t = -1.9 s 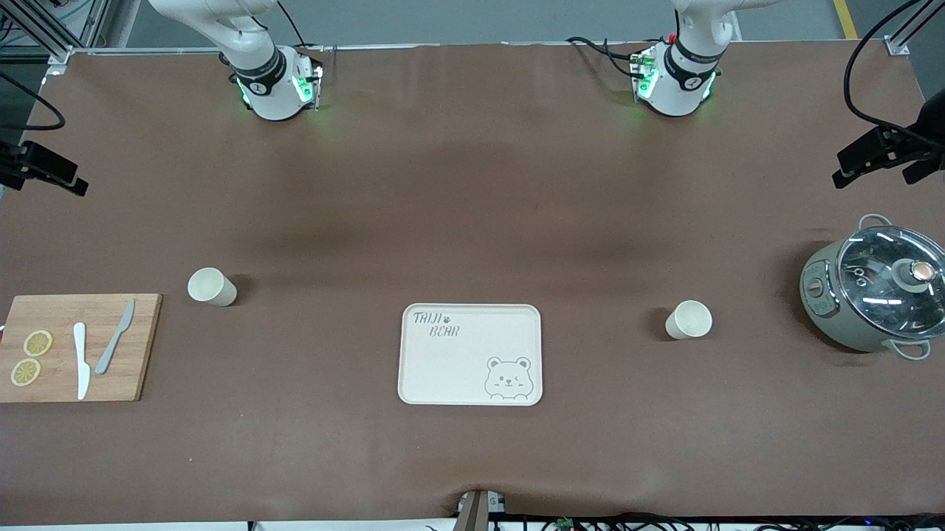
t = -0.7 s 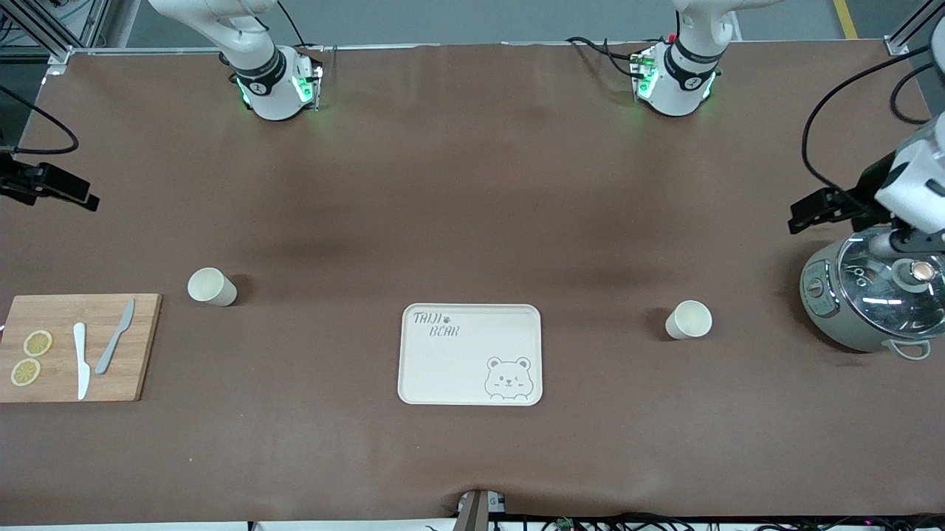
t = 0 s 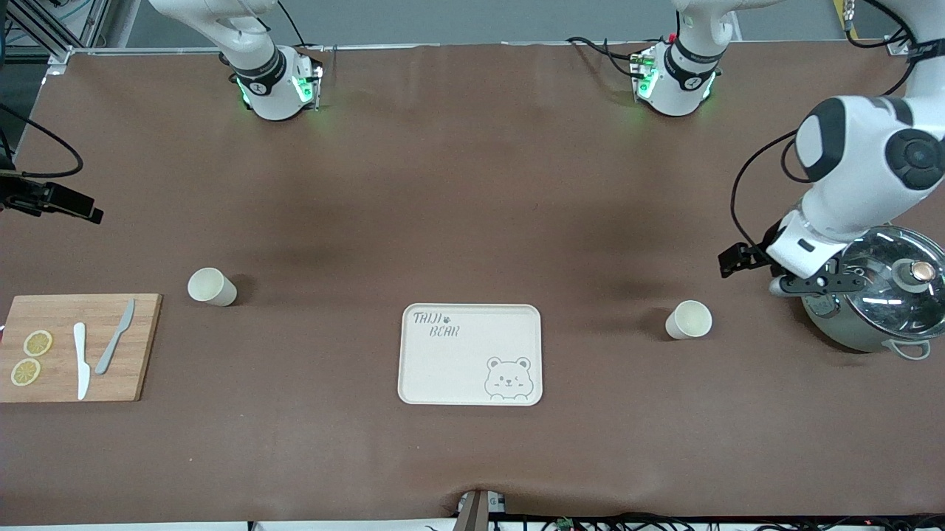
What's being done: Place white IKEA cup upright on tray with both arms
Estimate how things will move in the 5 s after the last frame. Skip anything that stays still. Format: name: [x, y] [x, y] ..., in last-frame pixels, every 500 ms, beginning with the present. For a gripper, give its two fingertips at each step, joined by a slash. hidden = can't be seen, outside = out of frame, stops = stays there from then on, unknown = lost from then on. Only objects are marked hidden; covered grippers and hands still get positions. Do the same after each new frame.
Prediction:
white cup: [211, 288] [211, 288] [211, 288] [211, 288] [211, 288] [211, 288] [211, 288] [211, 288] [215, 280] [205, 260] [193, 254]
white cup: [688, 320] [688, 320] [688, 320] [688, 321] [689, 328] [670, 330] [650, 332] [587, 331] [540, 327] [526, 327] [521, 327]
robot's left gripper: [725, 274]/[772, 272] [698, 308]/[735, 306] [691, 314]/[721, 312] [697, 316]/[711, 315] [706, 328]/[707, 328] [702, 332]/[703, 332] [674, 332]/[676, 331] [601, 329]/[602, 328] [550, 320]/[551, 319] [533, 323]/[534, 323] [533, 326]/[539, 322]
robot's right gripper: [44, 211]/[99, 218] [76, 227]/[127, 234] [102, 228]/[151, 235] [113, 251]/[157, 260] [139, 272]/[179, 280] [159, 275]/[195, 282] [165, 282]/[199, 289] [192, 283]/[199, 284] [197, 279]/[199, 280] [197, 251]/[198, 252] [173, 246]/[175, 247]

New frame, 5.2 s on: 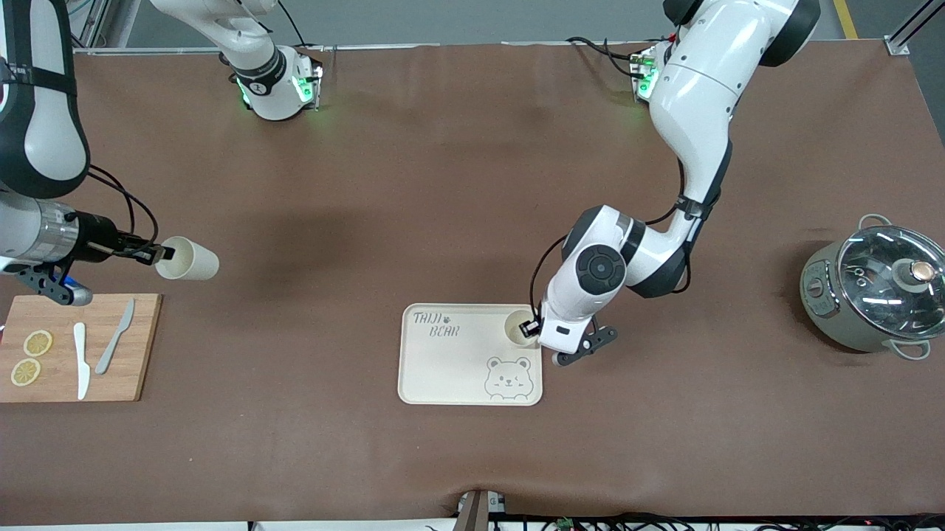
white cup: [187, 260] [245, 275] [326, 297] [395, 312] [419, 327] [424, 334] [430, 341] stops
robot's left gripper: [532, 332]/[548, 323] [545, 350]/[582, 329] [613, 348]/[653, 325] [685, 330]/[731, 312] [764, 325]/[813, 311] [811, 299]/[864, 286] [854, 235]/[913, 224] [843, 202]/[906, 192] [815, 210]/[878, 204] [813, 208]/[876, 202] [805, 199]/[868, 193]
robot's right gripper: [171, 253]/[172, 254] [221, 266]/[222, 267] [314, 290]/[315, 291] [388, 302]/[389, 303] [410, 321]/[411, 322] [418, 328]/[421, 331] [407, 310]/[428, 334] [376, 285]/[404, 317] [285, 276]/[310, 317] [172, 268]/[199, 304] [74, 233]/[113, 261]

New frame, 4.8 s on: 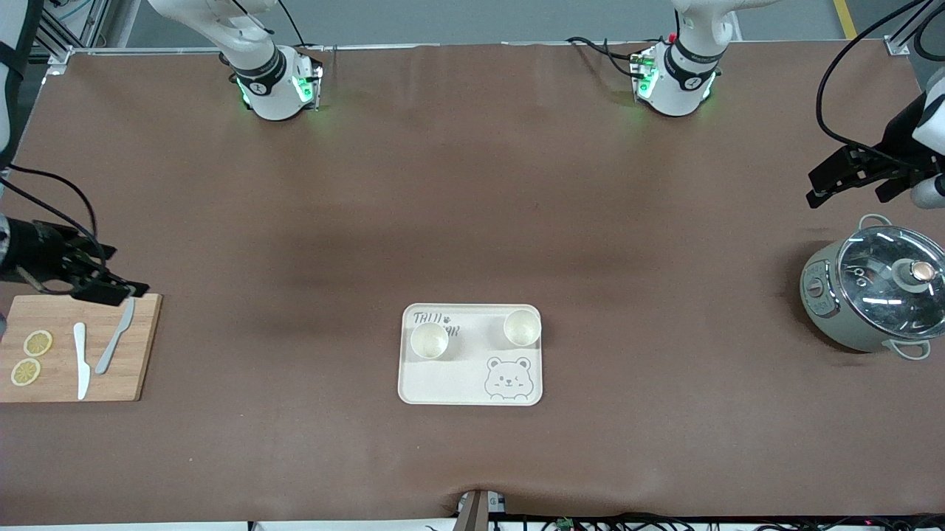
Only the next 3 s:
robot's left gripper: [812, 203]/[875, 198] [802, 191]/[865, 186] [800, 187]/[863, 182] [800, 187]/[862, 182] [798, 188]/[859, 183] [803, 190]/[865, 184] [804, 194]/[865, 188]
robot's right gripper: [113, 254]/[144, 289] [44, 226]/[86, 249] [35, 210]/[82, 222] [52, 208]/[104, 217] [12, 184]/[70, 187] [9, 176]/[68, 179] outside/[57, 179]

